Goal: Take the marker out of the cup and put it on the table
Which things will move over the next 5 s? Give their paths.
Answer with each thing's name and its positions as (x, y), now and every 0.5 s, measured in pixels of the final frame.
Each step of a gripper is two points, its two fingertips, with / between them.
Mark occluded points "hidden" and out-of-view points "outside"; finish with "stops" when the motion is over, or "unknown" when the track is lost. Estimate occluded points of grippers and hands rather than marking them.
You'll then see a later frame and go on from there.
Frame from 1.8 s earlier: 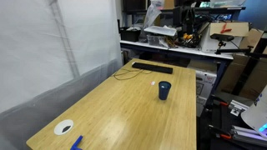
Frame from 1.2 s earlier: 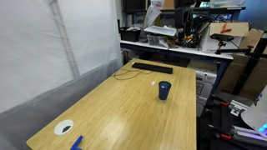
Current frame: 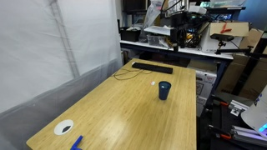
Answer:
gripper: (182, 48)/(176, 51) (182, 52)/(172, 54) (179, 56)/(167, 56) (175, 62)/(161, 60) (174, 69)/(160, 67) (173, 72)/(159, 69) (172, 73)/(159, 69) (172, 74)/(159, 70) (174, 79)/(161, 76) (171, 82)/(162, 80) (169, 83)/(164, 82)

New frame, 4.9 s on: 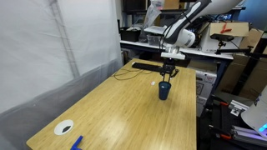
black and white marker: (163, 92) (163, 92) (163, 91) (162, 91) (161, 87) (159, 81) (159, 80) (161, 83) (163, 87) (159, 93) (157, 100)
dark blue cup: (164, 90) (164, 90) (164, 90) (163, 89) (162, 88) (161, 87) (161, 85) stops
gripper: (169, 83)/(164, 82) (168, 86)/(164, 85) (166, 87)/(161, 86) (164, 89)/(162, 88) (164, 86)/(161, 85) (161, 77)/(159, 76) (161, 68)/(158, 67) (168, 77)/(165, 76) (167, 88)/(164, 88) (164, 94)/(162, 95) (162, 101)/(160, 102)

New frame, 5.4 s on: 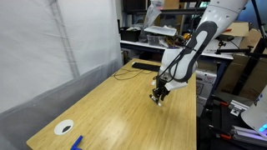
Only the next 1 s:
gripper: (161, 100)/(157, 101) (171, 90)/(160, 92) (174, 68)/(161, 65)

